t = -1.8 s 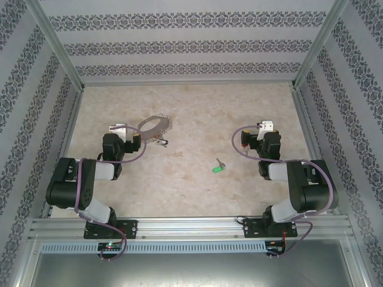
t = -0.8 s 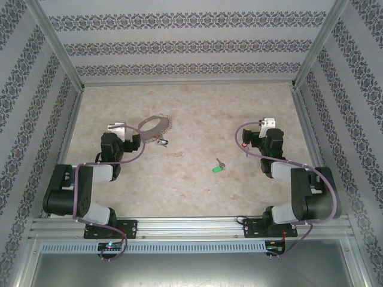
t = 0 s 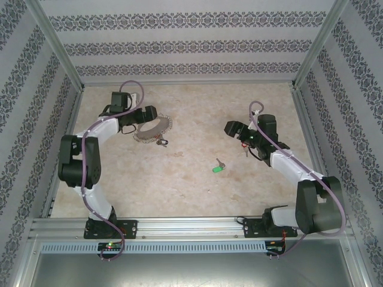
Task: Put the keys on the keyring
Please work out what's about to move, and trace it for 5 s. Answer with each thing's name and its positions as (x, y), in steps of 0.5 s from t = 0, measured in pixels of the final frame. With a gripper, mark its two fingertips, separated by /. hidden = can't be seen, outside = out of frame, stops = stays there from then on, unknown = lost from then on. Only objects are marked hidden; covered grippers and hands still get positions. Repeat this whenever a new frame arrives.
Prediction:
metal keyring plate with small rings: (153, 129) (154, 129) (157, 134) (166, 149) (170, 158) (170, 158) (170, 158) (170, 158) (170, 156) (173, 149) (175, 135)
key with black tag: (162, 142) (162, 142) (165, 146) (177, 156) (187, 161) (187, 161) (187, 161) (187, 161) (187, 161) (184, 154) (187, 143)
robot's left gripper: (138, 117)/(155, 113) (151, 128)/(165, 123) (154, 133)/(168, 129) (163, 150)/(177, 146) (162, 145)/(178, 141) (153, 156)/(168, 149) (155, 157)/(168, 150) (156, 159)/(168, 153) (157, 158)/(168, 152) (153, 154)/(167, 147) (159, 140)/(169, 134)
robot's right gripper: (227, 126)/(239, 132) (214, 129)/(226, 134) (206, 134)/(218, 138) (200, 140)/(211, 143) (191, 142)/(199, 145) (182, 145)/(190, 148) (179, 146)/(187, 149) (176, 148)/(182, 150) (177, 149)/(180, 150) (180, 144)/(181, 144) (186, 123)/(186, 124)

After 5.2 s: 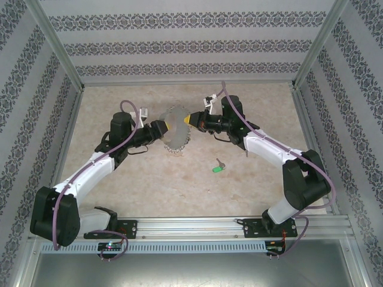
metal keyring plate with small rings: (176, 129) (178, 125) (178, 115) (177, 122) (177, 127) stops
robot's left gripper: (164, 131)/(169, 127) (169, 121)/(169, 121) (167, 109)/(167, 109) (170, 118)/(170, 118) (169, 121)/(169, 121) stops
robot's right gripper: (186, 121)/(186, 121) (189, 119)/(190, 120) (224, 122)/(233, 121) (202, 148)/(204, 144) (183, 157)/(185, 153) (176, 155)/(178, 151) (177, 147)/(180, 143) (178, 147)/(181, 143) (178, 149)/(181, 146) (180, 148)/(181, 146) (180, 147)/(182, 145)

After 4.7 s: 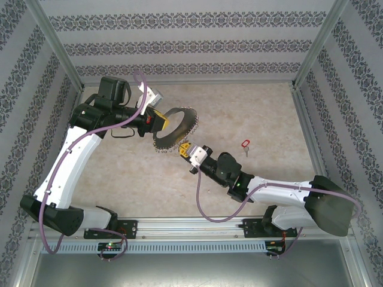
metal keyring plate with small rings: (175, 129) (175, 129) (175, 129) (175, 129) (175, 130) (175, 130) (174, 130) (174, 130) (174, 130) (175, 133) (174, 141)
robot's left gripper: (169, 123)/(169, 123) (169, 123)/(169, 123) (169, 123)/(169, 123) (169, 123)/(169, 123) (168, 124)/(169, 124) (168, 123)/(168, 124) (168, 123)/(168, 123) (168, 123)/(168, 123) (167, 123)/(167, 123) (166, 128)/(168, 128) (164, 141)/(167, 141)
robot's right gripper: (180, 147)/(181, 146) (180, 147)/(182, 145) (177, 149)/(180, 146) (178, 149)/(180, 146) (178, 147)/(180, 144) (175, 148)/(178, 145) (175, 147)/(178, 143) (177, 145)/(179, 142) (178, 143)/(178, 142) (186, 144)/(186, 144) (188, 151)/(188, 151)

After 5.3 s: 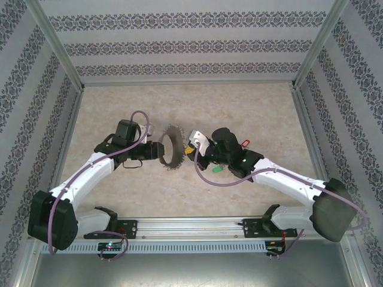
metal keyring plate with small rings: (173, 147) (176, 155) (178, 159) (180, 160) (181, 161) (181, 163) (181, 165) stops
key with black tag: (187, 151) (186, 154) (187, 157) (189, 159) (191, 160) (192, 163) (193, 166) stops
robot's left gripper: (160, 152)/(165, 151) (153, 153)/(161, 154) (167, 160)/(177, 169) (174, 162)/(182, 169) (176, 164)/(177, 165) (177, 167)/(178, 168) (176, 168)/(177, 170) stops
robot's right gripper: (186, 152)/(186, 151) (184, 153)/(184, 153) (184, 150)/(184, 150) (184, 150)/(185, 150) (189, 154)/(190, 154) (190, 158)/(190, 158) (191, 161)/(191, 161) (191, 160)/(191, 160) (189, 165)/(189, 164) (190, 166)/(190, 166) (189, 160)/(189, 160)

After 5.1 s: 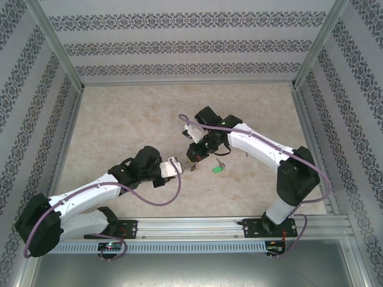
metal keyring plate with small rings: (182, 166) (187, 167) (188, 169) (186, 173) stops
robot's left gripper: (175, 169)/(175, 173) (173, 161)/(178, 175) (173, 156)/(177, 162) (182, 160)/(184, 166) (183, 162)/(185, 167) (184, 163)/(185, 168) (184, 164)/(185, 167) (185, 167)/(185, 168) stops
robot's right gripper: (189, 160)/(189, 160) (188, 156)/(189, 155) (191, 162)/(191, 161) (188, 164)/(188, 163) (187, 165)/(187, 165) (186, 166)/(186, 165) (186, 166)/(186, 166) (186, 167)/(186, 166) (186, 167)/(186, 167) (190, 172)/(190, 166) (191, 171)/(192, 165)

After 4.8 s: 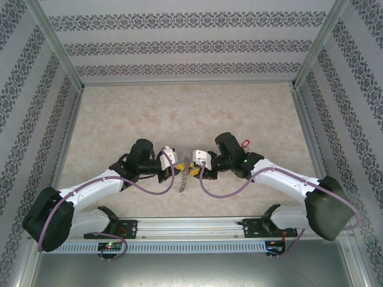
robot's right gripper: (191, 173)/(191, 167) (196, 167)/(197, 162) (226, 159)/(230, 159) (226, 169)/(231, 169) (223, 167)/(227, 167) (223, 166)/(226, 166) (222, 165)/(225, 166) (222, 167)/(224, 167) stops

